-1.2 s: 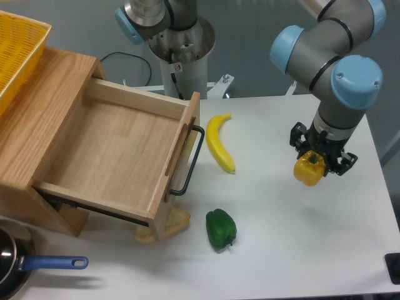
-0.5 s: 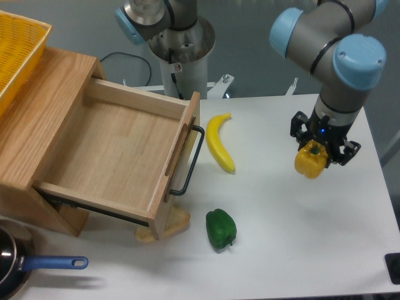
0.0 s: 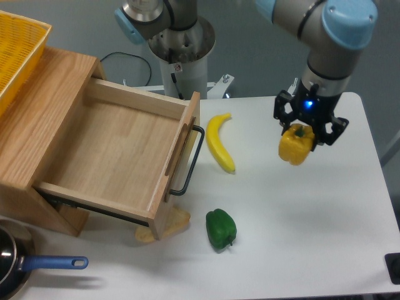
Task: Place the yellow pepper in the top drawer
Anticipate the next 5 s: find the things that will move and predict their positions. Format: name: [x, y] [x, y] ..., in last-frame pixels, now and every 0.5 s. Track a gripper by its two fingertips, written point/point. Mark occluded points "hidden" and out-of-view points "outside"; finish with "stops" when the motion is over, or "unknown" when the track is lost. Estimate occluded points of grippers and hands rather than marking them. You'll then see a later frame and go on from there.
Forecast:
yellow bell pepper: [296, 144] [258, 130] [193, 122] [138, 124] [113, 134] [109, 147] [112, 160] [117, 159] [123, 155] [129, 148] [135, 142]
gripper: [304, 146]/[297, 143] [264, 130]/[256, 127] [199, 117]/[190, 114] [140, 128]/[132, 124] [120, 139]/[113, 135] [114, 153]/[108, 149] [120, 168]/[113, 164] [129, 170]/[114, 161] [134, 169]/[107, 153] [135, 162]/[104, 145] [156, 144]/[121, 130]

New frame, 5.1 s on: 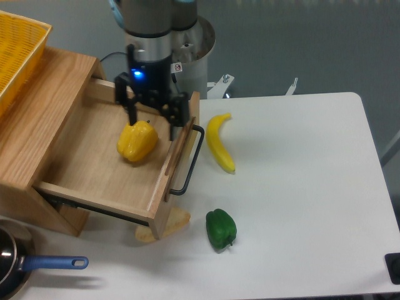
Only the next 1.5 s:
gripper: [165, 142]/[129, 130] [249, 134]/[208, 127] [302, 140]/[263, 130] [328, 155]/[293, 139]

